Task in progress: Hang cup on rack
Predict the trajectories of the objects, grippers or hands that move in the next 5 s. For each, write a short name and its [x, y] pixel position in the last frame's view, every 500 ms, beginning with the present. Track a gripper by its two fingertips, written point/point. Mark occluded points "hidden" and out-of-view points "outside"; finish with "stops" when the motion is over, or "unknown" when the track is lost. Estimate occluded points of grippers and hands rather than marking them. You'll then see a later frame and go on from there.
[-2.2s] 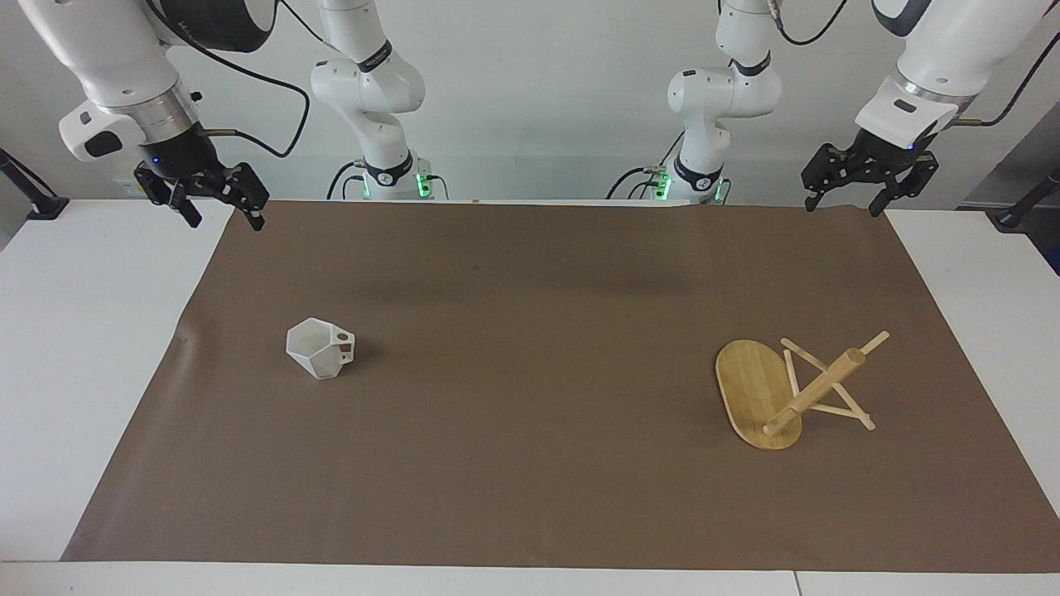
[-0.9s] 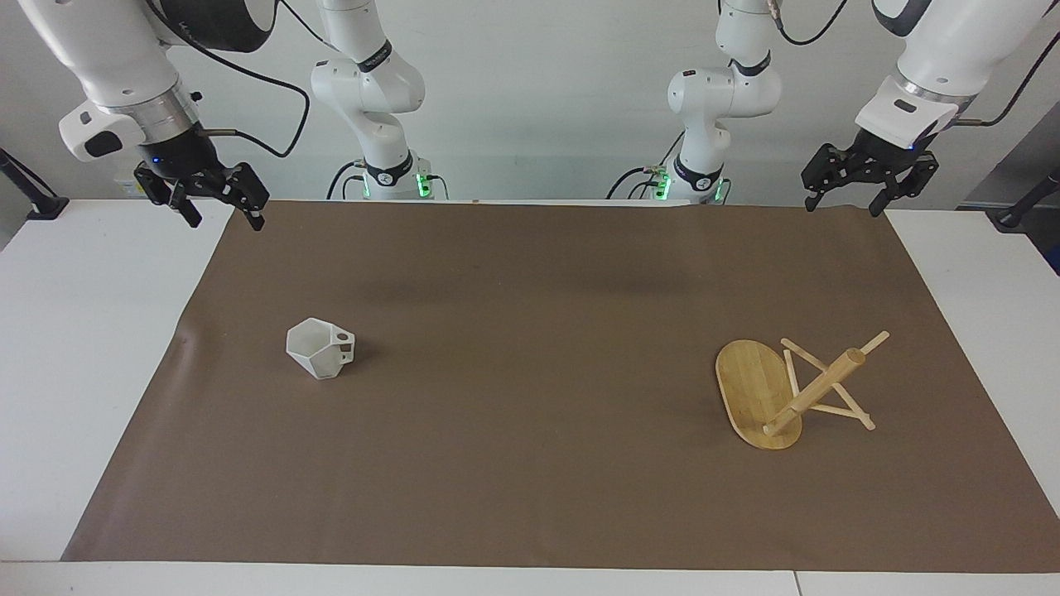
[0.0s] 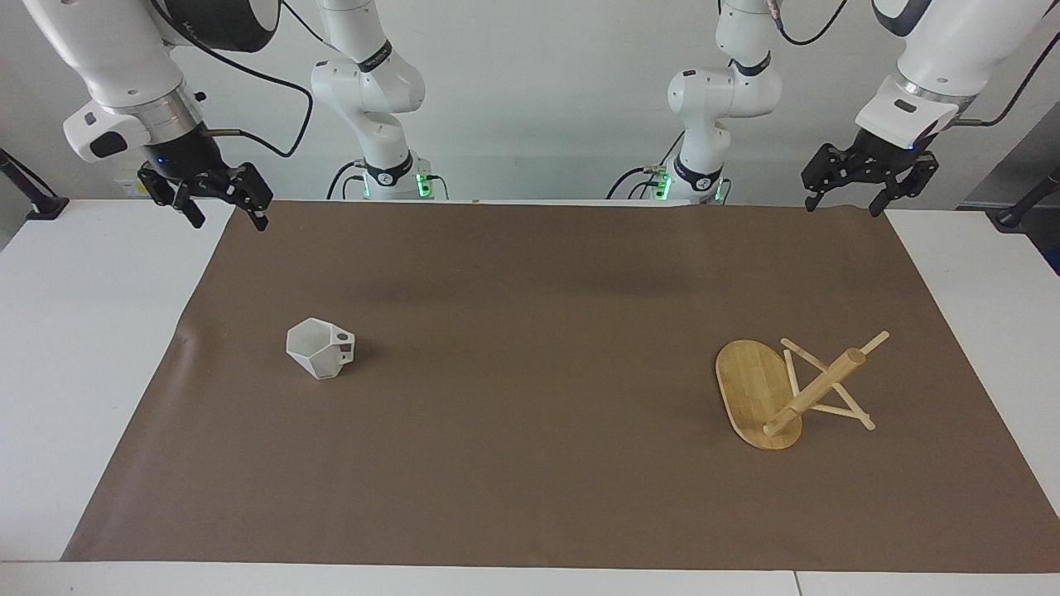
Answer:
robot's right gripper: [201, 223]/[260, 226] [201, 223]/[260, 226] [201, 223]/[260, 226] [199, 244]/[258, 248] [208, 275]/[265, 279] [233, 324]/[285, 327] [258, 346]/[307, 348] [264, 343]/[312, 346] [264, 339]/[307, 344] [275, 340]/[303, 343] [286, 342]/[293, 343]

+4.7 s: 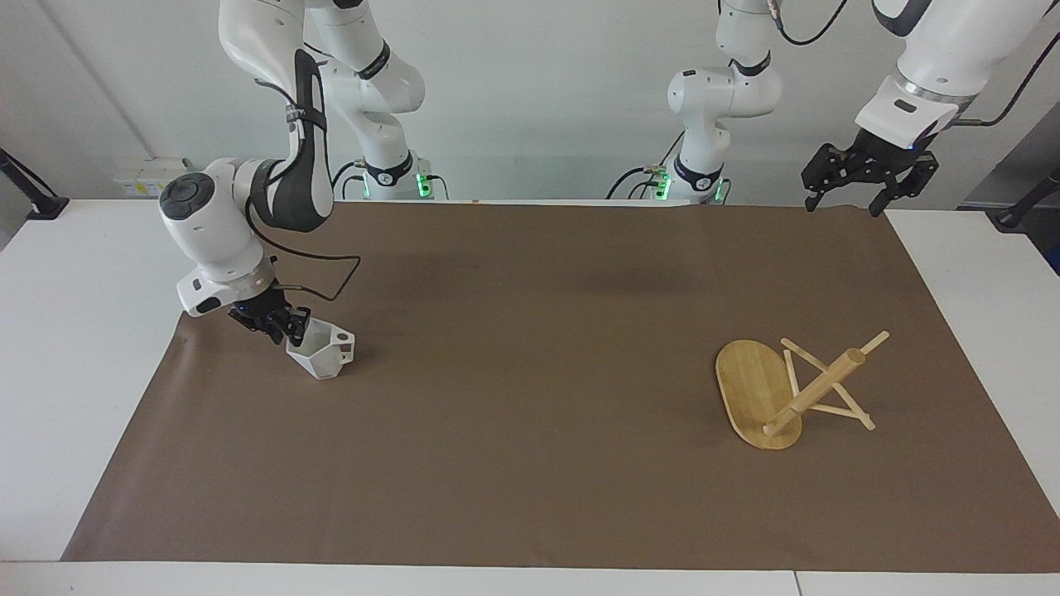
white hexagonal cup: [320, 348] [316, 349] [313, 339] [312, 314] [333, 268] [387, 220] [451, 191] [495, 177] [550, 181] [587, 179] [612, 176]
robot's left gripper: [813, 206]/[874, 210] [813, 206]/[874, 210] [813, 206]/[874, 210] [813, 206]/[874, 210] [813, 206]/[874, 210] [812, 208]/[870, 208] [762, 195]/[809, 183] [713, 202]/[728, 171] [696, 214]/[684, 175] [685, 224]/[666, 181] [647, 220]/[634, 176]
robot's right gripper: [279, 341]/[299, 343] [288, 342]/[292, 342] [287, 333]/[290, 334] [283, 298]/[287, 298] [311, 239]/[314, 239] [358, 207]/[361, 206] [414, 191]/[416, 190] [493, 175]/[495, 174] [532, 182]/[534, 181] [563, 177]/[565, 176] [578, 172]/[581, 172]

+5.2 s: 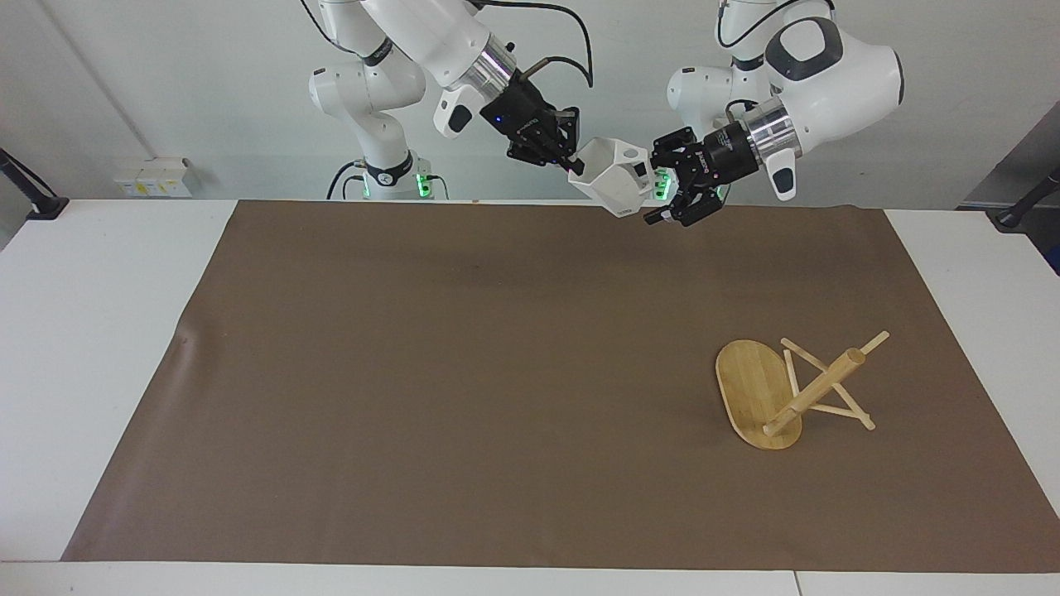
white hexagonal cup: [614, 175] [618, 175] [618, 175] [617, 175] [616, 176] [617, 179] [634, 203] [664, 258] [693, 315] [715, 329] [739, 346]
robot's left gripper: [642, 218]/[630, 174] [637, 221]/[626, 177] [630, 216]/[622, 179] [629, 214]/[622, 182] [628, 212]/[621, 180] [636, 221]/[629, 189] [678, 256]/[661, 224] [712, 300]/[686, 272] [730, 330]/[698, 305] [752, 337]/[717, 316] [763, 349]/[726, 329]
robot's right gripper: [581, 171]/[584, 170] [581, 172]/[584, 171] [581, 172]/[584, 171] [581, 172]/[583, 171] [563, 176]/[597, 161] [555, 175]/[600, 156] [548, 181]/[594, 157] [499, 214]/[548, 188] [417, 243]/[468, 218] [320, 261]/[376, 242] [261, 266]/[320, 247]

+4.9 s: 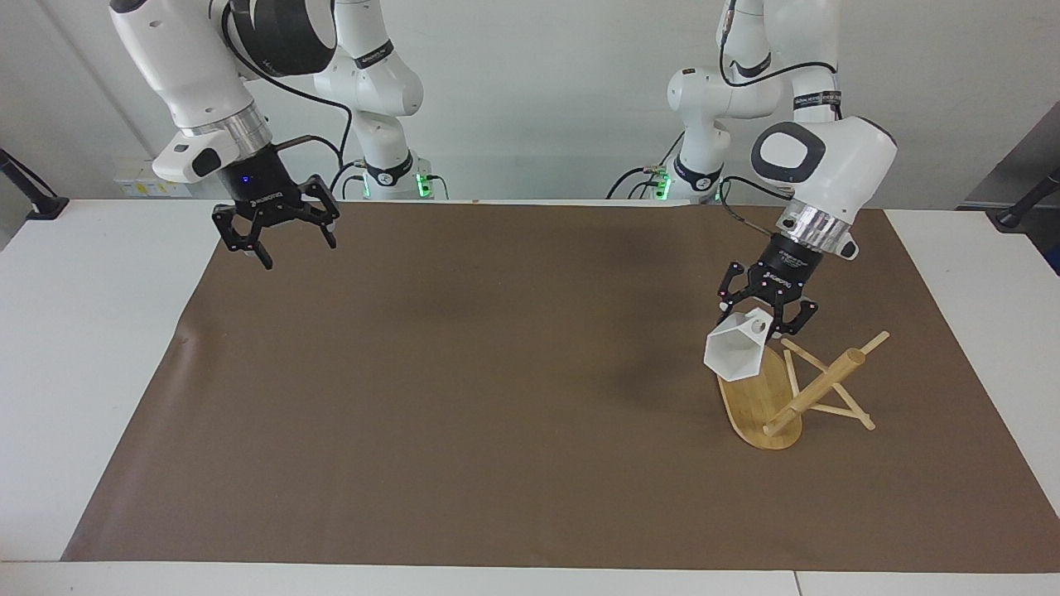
white hexagonal cup: [737, 344] [751, 356] [768, 363] [776, 368] [782, 372] [782, 377] [785, 381] stops
robot's left gripper: [761, 347]/[724, 327] [770, 356]/[732, 337] [782, 360]/[743, 344] [786, 363]/[747, 349] [791, 366]/[753, 353] [792, 368]/[754, 356] [809, 368]/[756, 351] [843, 355]/[784, 335] [892, 318]/[826, 293] [891, 300]/[841, 266] [874, 289]/[855, 256]
robot's right gripper: [269, 266]/[328, 246] [218, 265]/[279, 246] [169, 251]/[232, 248] [170, 242]/[229, 248] [179, 229]/[237, 235] [226, 229]/[280, 226] [233, 228]/[288, 225] [238, 228]/[293, 223] [220, 225]/[275, 223] [202, 225]/[260, 226] [194, 226]/[252, 229]

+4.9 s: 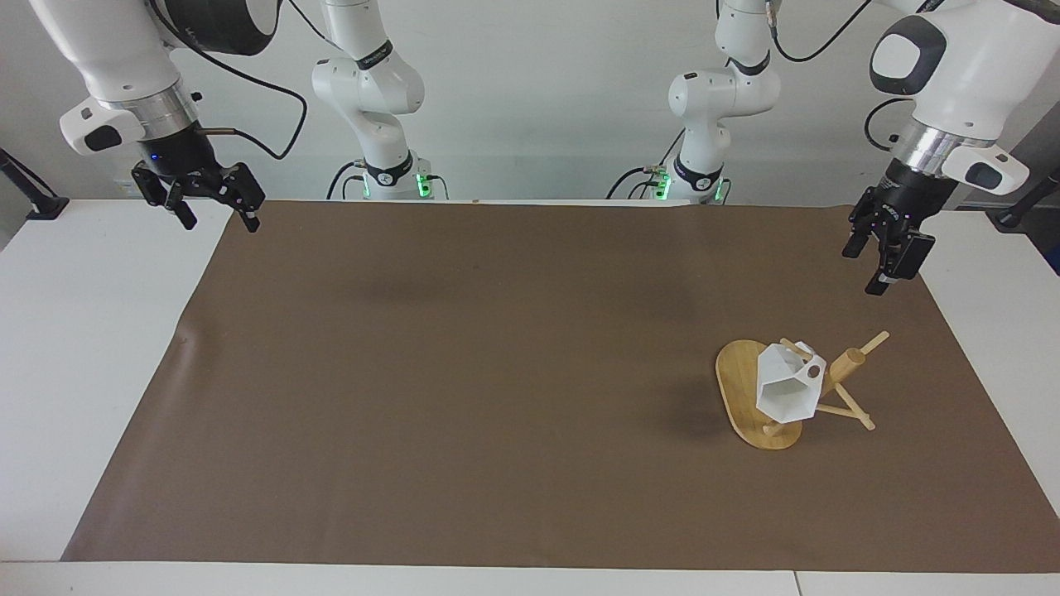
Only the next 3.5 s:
robot's left gripper: [877, 292]/[851, 257] [854, 282]/[873, 259] [806, 255]/[857, 246] [804, 221]/[863, 218] [807, 220]/[866, 217] [794, 209]/[853, 208] stops

